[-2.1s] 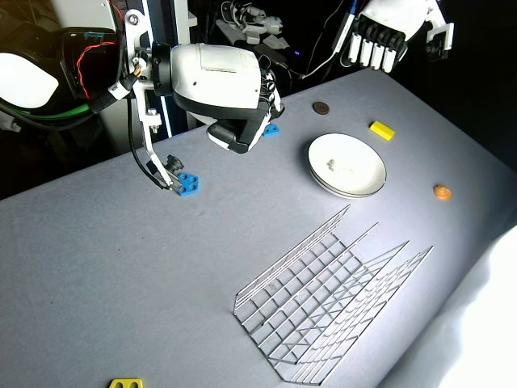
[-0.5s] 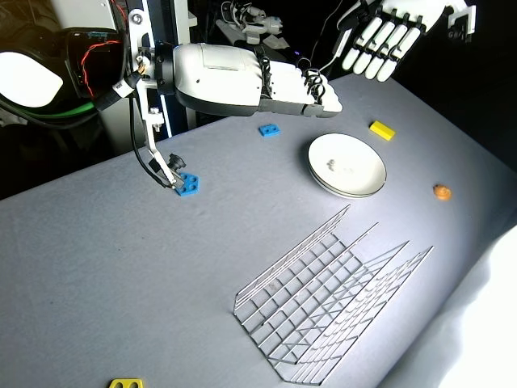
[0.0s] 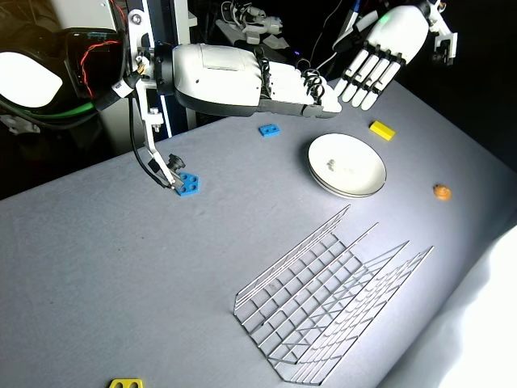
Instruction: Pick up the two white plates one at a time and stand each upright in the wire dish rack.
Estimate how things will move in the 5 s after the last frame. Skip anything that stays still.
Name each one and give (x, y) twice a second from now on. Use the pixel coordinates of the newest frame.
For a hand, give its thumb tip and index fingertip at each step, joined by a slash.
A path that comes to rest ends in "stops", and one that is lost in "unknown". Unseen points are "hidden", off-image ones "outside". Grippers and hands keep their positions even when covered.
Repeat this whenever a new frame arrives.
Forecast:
white plate with dark rim: (347, 164) (347, 164) (347, 164) (347, 164) (347, 164) (347, 164) (347, 164) (347, 170) (341, 174) stops
left robot hand: (254, 99)/(335, 103) (254, 99)/(336, 102) (255, 99)/(336, 101) (258, 99)/(337, 100) (258, 102)/(335, 103) (258, 105)/(333, 106) (260, 105)/(334, 105) (262, 116)/(335, 116) (260, 155)/(333, 151) (273, 171)/(339, 159) (286, 188)/(346, 166)
right robot hand: (334, 49)/(336, 95) (326, 67)/(339, 126) (326, 82)/(334, 140) (328, 86)/(337, 146) (327, 90)/(335, 149) (325, 93)/(334, 152) (325, 94)/(334, 153) (320, 103)/(330, 160) (305, 110)/(325, 162) stops

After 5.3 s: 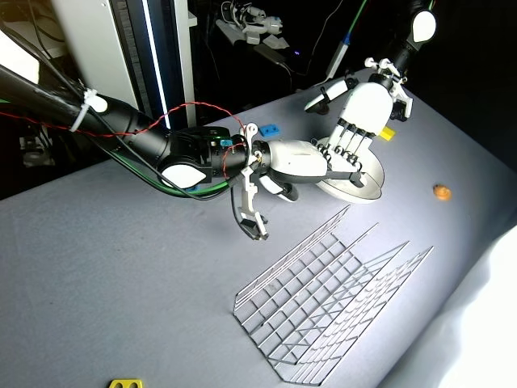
white plate with dark rim: (342, 174) (342, 174) (343, 174) (343, 173) (344, 174) (344, 173) (343, 168) (341, 163) (343, 156) (346, 149) (348, 141)
left robot hand: (293, 197)/(350, 171) (300, 194)/(349, 172) (306, 190)/(349, 174) (311, 186)/(341, 175) (312, 183)/(333, 176) (314, 180)/(333, 172) (316, 172)/(335, 164) (319, 161)/(339, 155) (322, 150)/(344, 145) (326, 139)/(349, 135) (329, 128)/(354, 126)
right robot hand: (305, 110)/(325, 162) (306, 111)/(325, 162) (307, 111)/(326, 162) (307, 111)/(327, 162) (314, 105)/(332, 157) (326, 89)/(345, 144) (335, 73)/(357, 129) (343, 61)/(365, 114) stops

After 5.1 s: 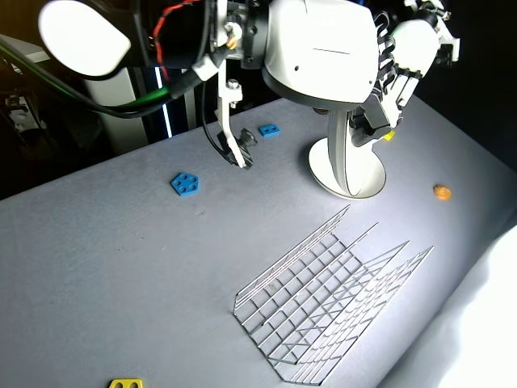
white plate with dark rim: (349, 140) (346, 171) (342, 202) (339, 234) (334, 251) (341, 276) (338, 291) (334, 295) (330, 296) (328, 297) (326, 298)
left robot hand: (330, 126)/(355, 124) (329, 152)/(359, 152) (328, 178)/(362, 180) (327, 206)/(364, 210) (326, 223)/(362, 229) (335, 234)/(367, 263) (342, 245)/(366, 273) (341, 248)/(363, 277) (338, 251)/(360, 279) (336, 253)/(358, 280) (334, 256)/(356, 282)
right robot hand: (346, 63)/(366, 112) (343, 64)/(364, 111) (340, 66)/(362, 111) (338, 66)/(359, 112) (334, 76)/(349, 134) (336, 88)/(352, 145) (337, 93)/(358, 148) (336, 96)/(358, 151) (335, 97)/(357, 154) (332, 101)/(354, 157) (329, 106)/(351, 160)

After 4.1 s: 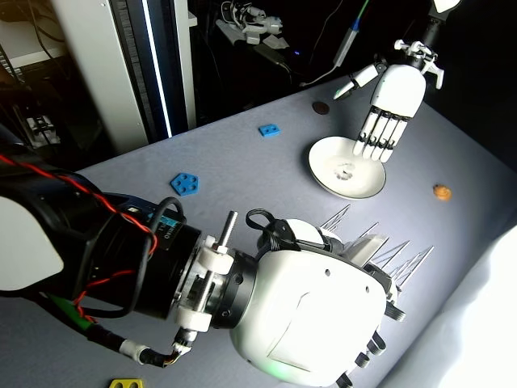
white plate with dark rim: (330, 297) (328, 298) (326, 299) (325, 301) (327, 307) stops
left robot hand: (338, 251)/(359, 279) (335, 254)/(358, 280) (333, 256)/(356, 282) (334, 255)/(360, 285) (338, 248)/(373, 291) (351, 242)/(400, 291) (359, 203)/(421, 233) (366, 164)/(442, 176) (366, 134)/(453, 131) (336, 139)/(422, 138) (306, 143)/(390, 144)
right robot hand: (334, 98)/(356, 154) (331, 102)/(353, 158) (328, 106)/(350, 161) (328, 109)/(351, 162) (333, 108)/(359, 159) (333, 108)/(358, 159) (332, 108)/(355, 161) (331, 107)/(352, 162) (330, 106)/(350, 163) (331, 104)/(353, 159) (333, 101)/(356, 156)

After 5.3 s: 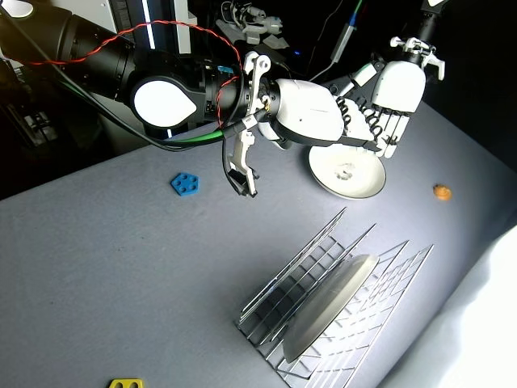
white plate with dark rim: (347, 168) (347, 168) (348, 165) (351, 163) (354, 162) (355, 160) (355, 159) (355, 159) (354, 160) (350, 162) (336, 166)
left robot hand: (293, 145)/(376, 145) (293, 144)/(377, 143) (294, 145)/(381, 141) (297, 149)/(378, 140) (301, 153)/(375, 139) (309, 159)/(373, 144) (320, 163)/(370, 151) (328, 165)/(359, 158) (327, 163)/(352, 158) (323, 163)/(346, 160) (311, 164)/(332, 160)
right robot hand: (334, 98)/(358, 152) (334, 97)/(359, 151) (334, 103)/(355, 156) (333, 104)/(355, 157) (333, 105)/(355, 157) (332, 106)/(354, 158) (331, 107)/(354, 158) (331, 107)/(354, 158) (332, 106)/(354, 158) (336, 98)/(359, 151) (342, 86)/(369, 139)

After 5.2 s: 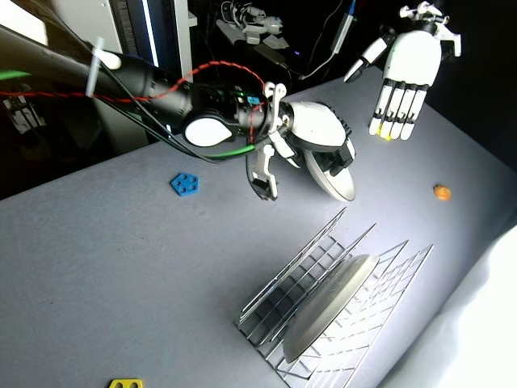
white plate with dark rim: (329, 167) (318, 155) (323, 138) (339, 129) (350, 142) (351, 156) (339, 172) (330, 188) (331, 203) (343, 208) (341, 217)
left robot hand: (305, 163)/(325, 160) (303, 142)/(328, 144) (310, 115)/(334, 124) (324, 102)/(350, 114) (334, 112)/(361, 123) (336, 124)/(363, 135) (326, 138)/(354, 151) (319, 151)/(348, 167) (321, 164)/(351, 180) (335, 168)/(365, 186) (333, 178)/(364, 196)
right robot hand: (345, 81)/(372, 133) (348, 76)/(376, 131) (354, 71)/(381, 130) (353, 71)/(379, 130) (353, 72)/(378, 132) (352, 73)/(378, 133) (351, 75)/(376, 135) (349, 77)/(375, 136) (346, 79)/(372, 135) stops

